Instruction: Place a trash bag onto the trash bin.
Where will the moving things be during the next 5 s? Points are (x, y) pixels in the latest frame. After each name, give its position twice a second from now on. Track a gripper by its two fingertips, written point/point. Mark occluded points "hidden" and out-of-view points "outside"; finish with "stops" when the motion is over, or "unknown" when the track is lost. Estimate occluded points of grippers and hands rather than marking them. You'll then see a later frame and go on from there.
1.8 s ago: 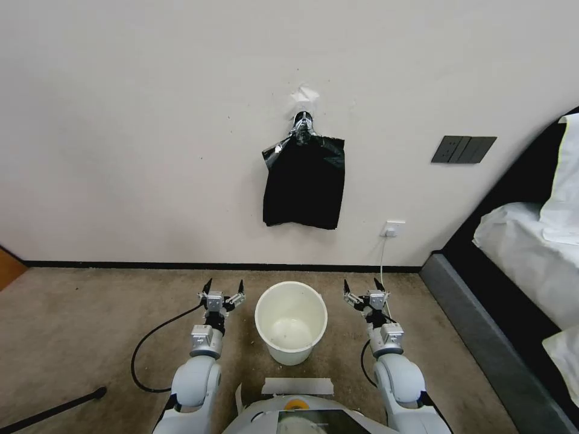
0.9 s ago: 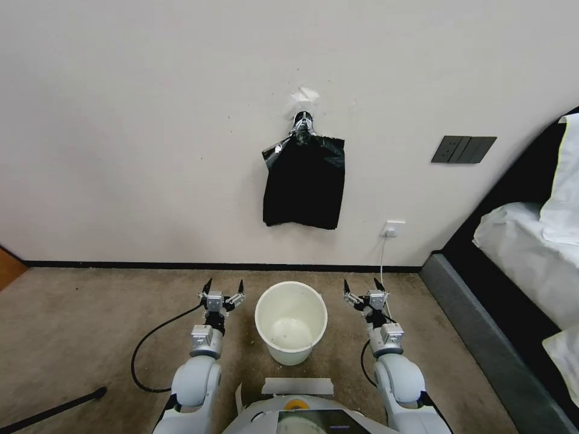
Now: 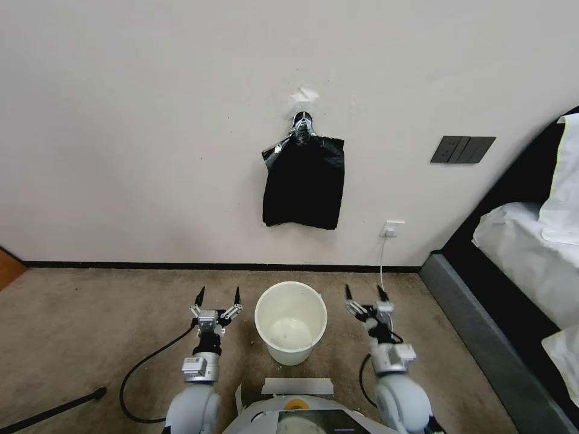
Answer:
robot's left gripper: (206, 289)/(239, 288) (201, 292)/(235, 292) (190, 292)/(226, 291) (185, 292)/(221, 291) stops
robot's right gripper: (377, 285)/(346, 284) (342, 215)/(322, 210) (325, 162)/(318, 139) (306, 155)/(297, 133) (306, 149)/(295, 128) (305, 140)/(294, 117) (305, 142)/(295, 120) (302, 136)/(293, 113) (302, 133)/(298, 122) (300, 128)/(300, 128) (298, 149)/(298, 149)

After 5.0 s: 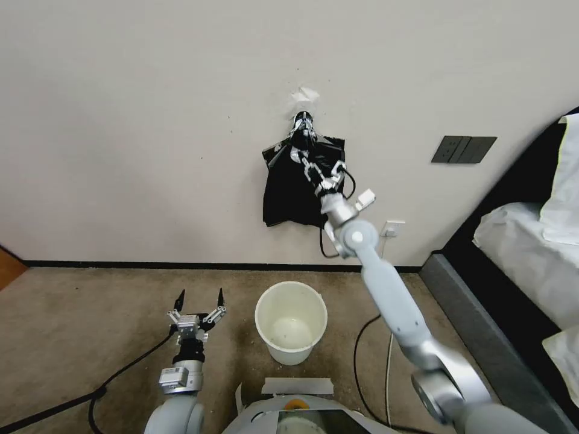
robot's left gripper: (185, 292)/(221, 290) (195, 290)/(230, 289) (197, 289)/(233, 288) (204, 287)/(239, 286) (210, 281)/(245, 282) (217, 258)/(254, 264) (241, 223)/(273, 230) (275, 201)/(299, 203) (288, 194)/(297, 195) (291, 192)/(291, 192) (289, 190)/(290, 190)
robot's right gripper: (298, 149)/(298, 149) (304, 191)/(304, 191) (299, 214)/(299, 214) (299, 234)/(299, 234) (294, 253)/(294, 253) (283, 263)/(283, 263) (283, 261)/(283, 261) (295, 255)/(295, 255) (296, 253)/(296, 253) (306, 247)/(306, 247) (354, 227)/(336, 230)

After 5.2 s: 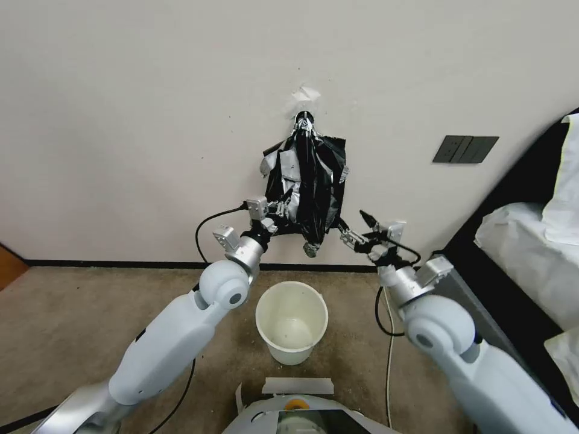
black trash bag: (308, 188) (314, 186) (313, 186) (312, 187) (311, 188) (309, 214) (307, 240) (302, 262) (301, 284) (299, 300) (297, 310)
robot's left gripper: (293, 191)/(293, 191) (308, 190)/(308, 190) (306, 189)/(306, 189) (304, 193)/(304, 193) (299, 199)/(299, 199) (287, 214)/(287, 214) (279, 226)/(279, 226) (273, 242)/(273, 242) (286, 270)/(286, 270) (274, 292)/(274, 292) (263, 310)/(263, 310)
robot's right gripper: (360, 211)/(336, 216) (352, 204)/(334, 208) (350, 198)/(326, 201) (336, 197)/(328, 198) (334, 205)/(334, 206) (334, 215)/(334, 215) (342, 233)/(342, 233) (336, 260)/(336, 260) (333, 280)/(332, 280) (325, 301)/(325, 301) (329, 318)/(329, 318)

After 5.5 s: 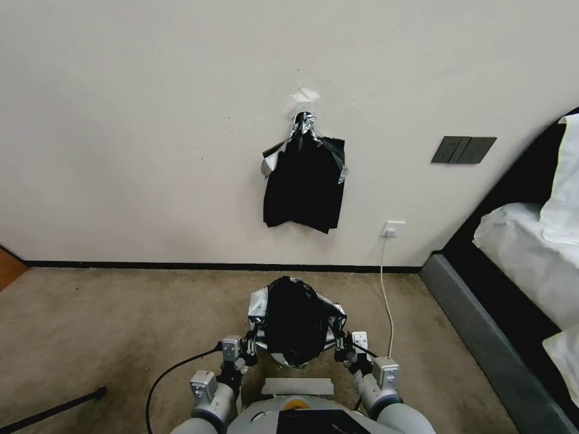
black trash bag: (295, 320) (295, 328) (295, 333) (292, 324) stops
robot's left gripper: (258, 330)/(258, 330) (255, 341)/(255, 341) (261, 337)/(261, 337) (253, 325)/(253, 325) (247, 329)/(250, 329) (229, 333)/(249, 335) (203, 313)/(235, 312) (201, 304)/(237, 306) (192, 308)/(230, 310) (186, 311)/(224, 312) (184, 311)/(222, 310)
robot's right gripper: (333, 328)/(333, 328) (332, 334)/(332, 334) (331, 331)/(331, 331) (330, 325)/(330, 325) (334, 332)/(326, 332) (350, 337)/(326, 336) (358, 304)/(329, 307) (335, 281)/(314, 293) (310, 269)/(295, 283) (296, 278)/(286, 289) (293, 287)/(290, 291)

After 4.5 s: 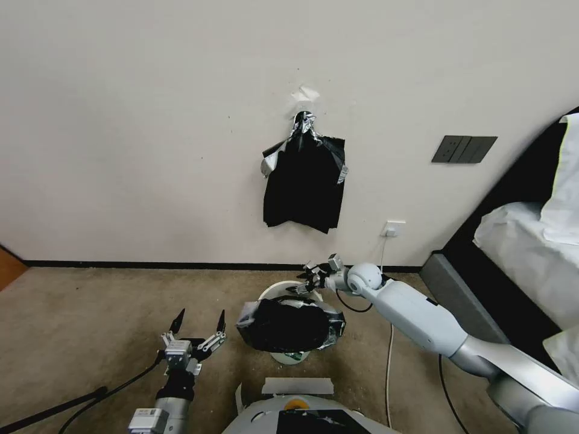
black trash bag: (289, 325) (289, 326) (287, 327) (288, 315) (293, 302) (292, 312) stops
white trash bin: (291, 322) (290, 323) (288, 321) (292, 310) (301, 302) (302, 313) (297, 315) stops
robot's left gripper: (186, 311)/(224, 312) (184, 311)/(222, 310) (184, 309)/(222, 307) (191, 303)/(228, 301) (190, 300)/(227, 299) (192, 299)/(229, 298) (195, 301)/(231, 300) (199, 302)/(235, 302) (199, 306)/(236, 306) (207, 307)/(243, 309) (225, 307)/(259, 311)
robot's right gripper: (296, 278)/(286, 289) (293, 287)/(290, 291) (296, 289)/(295, 289) (315, 280)/(315, 280) (334, 287)/(333, 287) (329, 302)/(328, 301) (329, 305)/(323, 303) (338, 291)/(317, 289) (306, 292)/(283, 302) (312, 289)/(303, 294) (310, 290)/(310, 290)

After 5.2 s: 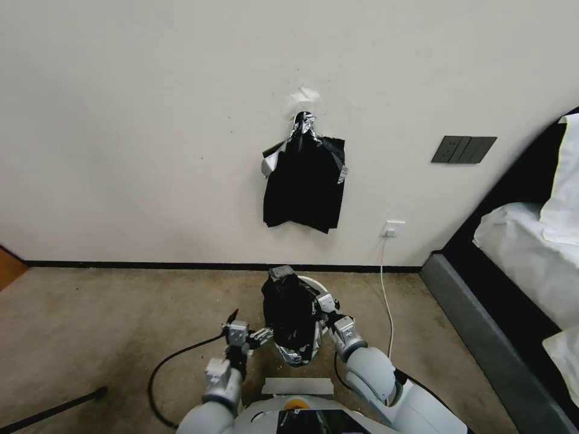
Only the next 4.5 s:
black trash bag: (292, 315) (292, 315) (292, 315) (291, 316) (290, 313) (293, 301) (300, 284) (289, 277) (276, 280) (270, 283)
white trash bin: (297, 316) (297, 316) (297, 317) (296, 317) (296, 317) (299, 313) (300, 305) (288, 286) (274, 289) (267, 293)
robot's left gripper: (240, 312)/(271, 315) (252, 307)/(281, 305) (257, 310)/(284, 305) (263, 314)/(276, 311) (265, 311)/(266, 311) (269, 299)/(269, 299) (265, 282)/(266, 282) (248, 270)/(249, 270) (241, 288)/(241, 288) (232, 293)/(233, 293)
robot's right gripper: (310, 288)/(310, 288) (308, 291)/(308, 291) (309, 292)/(309, 292) (310, 292)/(310, 292) (311, 291)/(310, 291) (324, 270)/(324, 270) (346, 261)/(346, 261) (327, 287)/(327, 287) (331, 285)/(321, 289) (332, 294)/(307, 316)

